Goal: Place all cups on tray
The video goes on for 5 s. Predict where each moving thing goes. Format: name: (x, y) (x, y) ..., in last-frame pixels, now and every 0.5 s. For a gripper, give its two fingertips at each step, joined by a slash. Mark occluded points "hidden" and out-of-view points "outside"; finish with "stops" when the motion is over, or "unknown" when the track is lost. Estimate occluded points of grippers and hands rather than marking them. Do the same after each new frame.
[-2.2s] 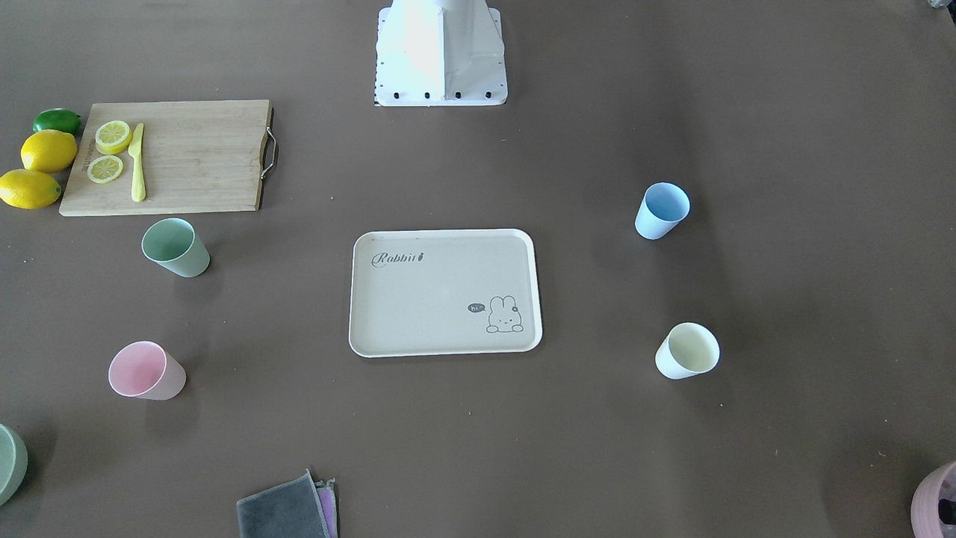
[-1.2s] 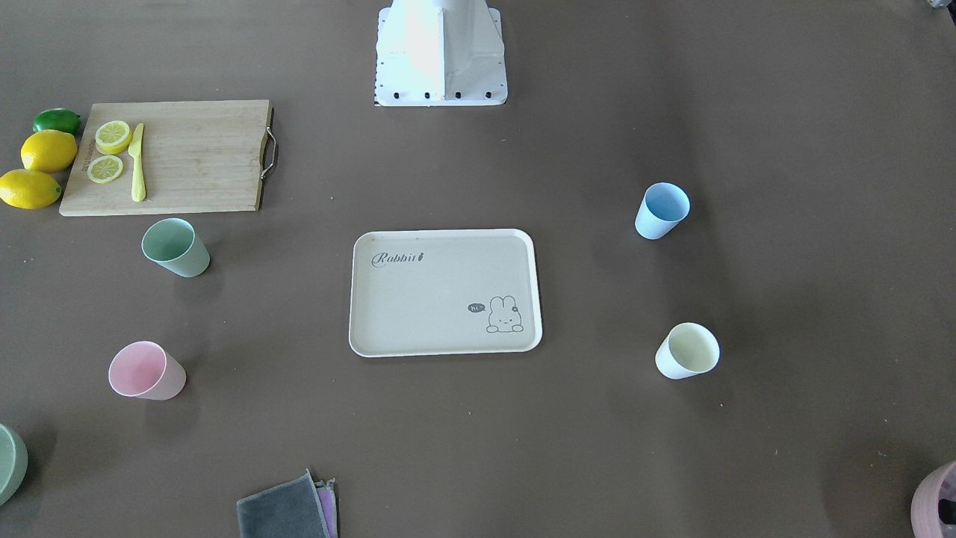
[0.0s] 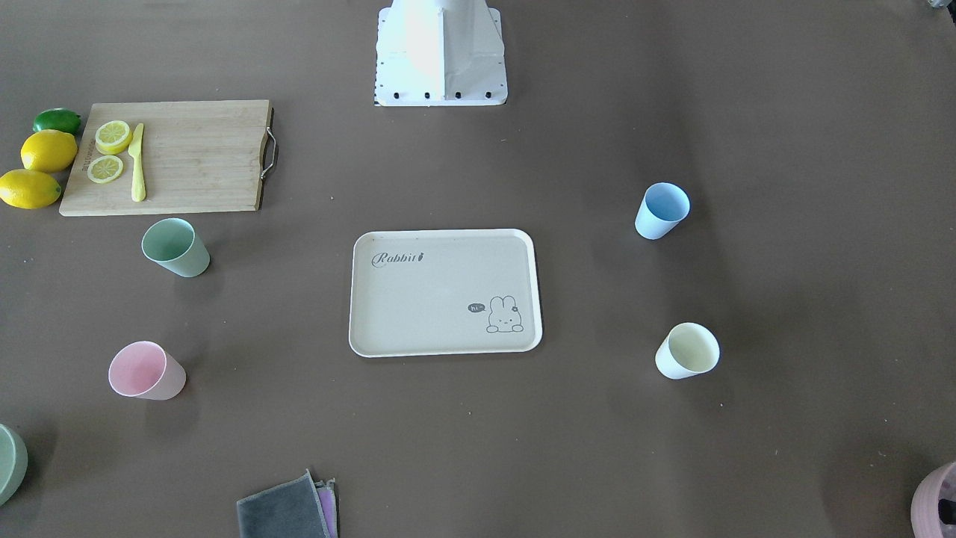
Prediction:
green cup: (175, 247) (175, 247) (175, 247) (175, 247) (175, 247) (184, 245) (200, 242) (216, 239) (279, 242) (348, 246) (389, 248)
robot's left gripper: outside outside outside/(935, 147) (955, 169)/(901, 164) (942, 173)/(888, 167) (941, 173)/(888, 168) (941, 172)/(888, 167) (932, 178)/(881, 175) (853, 202)/(804, 203) (798, 210)/(750, 212) (732, 203)/(686, 205)
robot's right gripper: outside outside (109, 211)/(55, 222) (155, 222)/(107, 229) (154, 237)/(111, 242) (152, 243)/(120, 246) (143, 242)/(141, 242) (181, 233)/(179, 233) (294, 226)/(292, 226) (369, 229)/(367, 229) (380, 234)/(363, 235)

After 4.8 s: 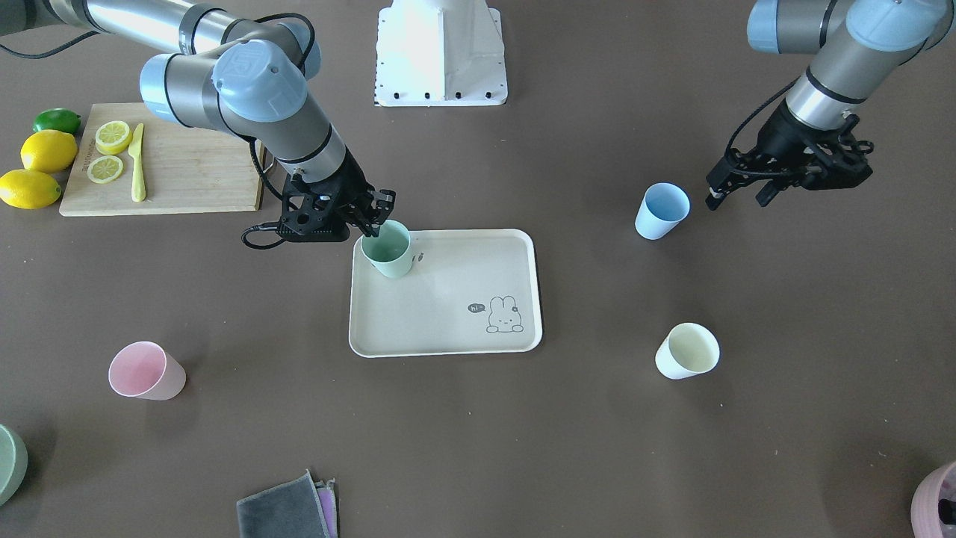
blue cup: (662, 211) (662, 211) (662, 211) (634, 219) (583, 234) (540, 247) (511, 256) (504, 260) (508, 262) stops
pink cup: (146, 371) (146, 371) (146, 371) (146, 371) (146, 371) (146, 371) (146, 371) (146, 371) (146, 370) (148, 363) (212, 344)
robot's left gripper: (757, 204)/(710, 207) (714, 198)/(668, 200) (704, 196)/(663, 198) (670, 202)/(665, 202) (624, 214)/(622, 214) (554, 246)/(553, 247) (526, 251)/(525, 252) (530, 243)/(507, 246) (544, 230)/(491, 235) (586, 236)/(530, 242) (734, 300)/(672, 299)
robot's right gripper: (375, 232)/(370, 232) (374, 234)/(334, 234) (335, 235)/(278, 234) (308, 242)/(251, 240) (238, 273)/(177, 272) (131, 332)/(63, 334) (110, 353)/(43, 355) (132, 361)/(70, 363) (139, 358)/(81, 359) (133, 357)/(115, 357) (184, 357)/(182, 357)

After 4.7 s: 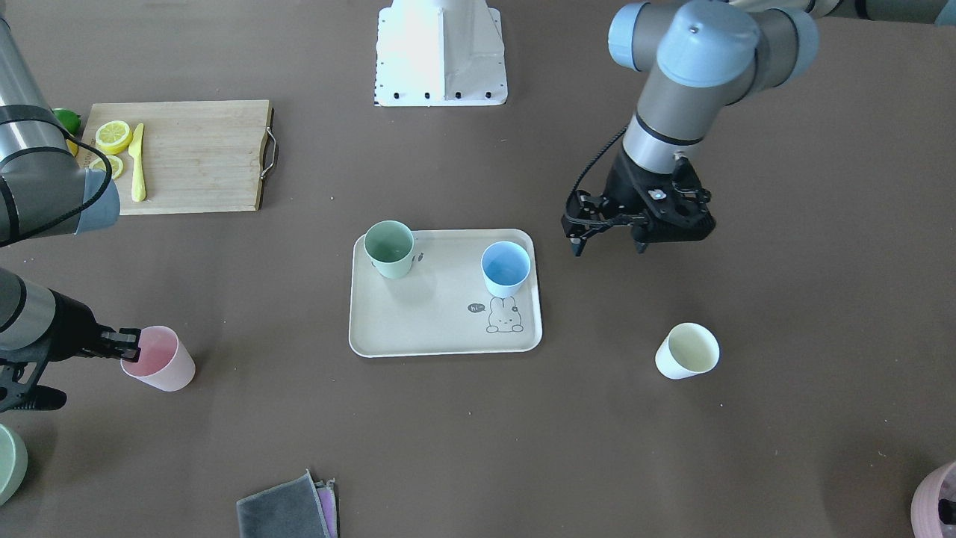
pink cup: (157, 359) (237, 337) (317, 316) (398, 295) stops
cream cup: (687, 351) (687, 351) (687, 351) (687, 351) (684, 351) (629, 339) (552, 318) (498, 303) stops
robot's left gripper: (633, 249)/(575, 251) (753, 330)/(692, 328) (749, 362)/(692, 361) (738, 357)/(683, 355) (711, 353)/(685, 352) (675, 349)/(674, 349) (553, 315)/(552, 315) (516, 300)/(513, 300) (532, 303)/(506, 303) (633, 306)/(573, 304) (721, 273)/(658, 271)
robot's right gripper: (136, 355)/(134, 355) (230, 353)/(228, 353) (350, 302)/(348, 302) (380, 284)/(373, 283) (402, 283)/(363, 283) (386, 294)/(330, 293) (328, 309)/(271, 309) (311, 305)/(255, 306) (302, 308)/(246, 308) (231, 335)/(170, 339) (100, 360)/(28, 370)

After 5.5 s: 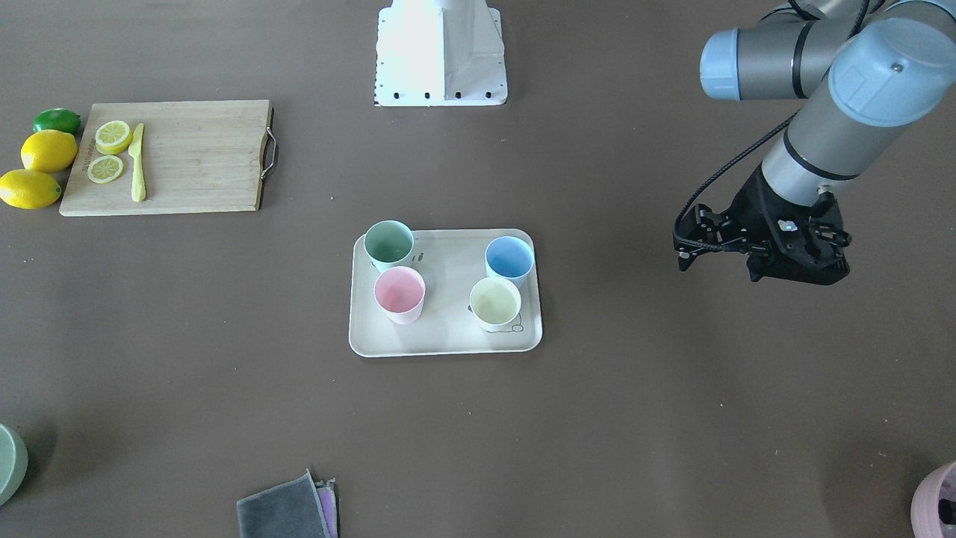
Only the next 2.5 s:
robot's left gripper: (749, 276)/(684, 266) (893, 269)/(820, 254) outside/(906, 223) outside/(944, 210) outside/(934, 191) outside/(936, 195)

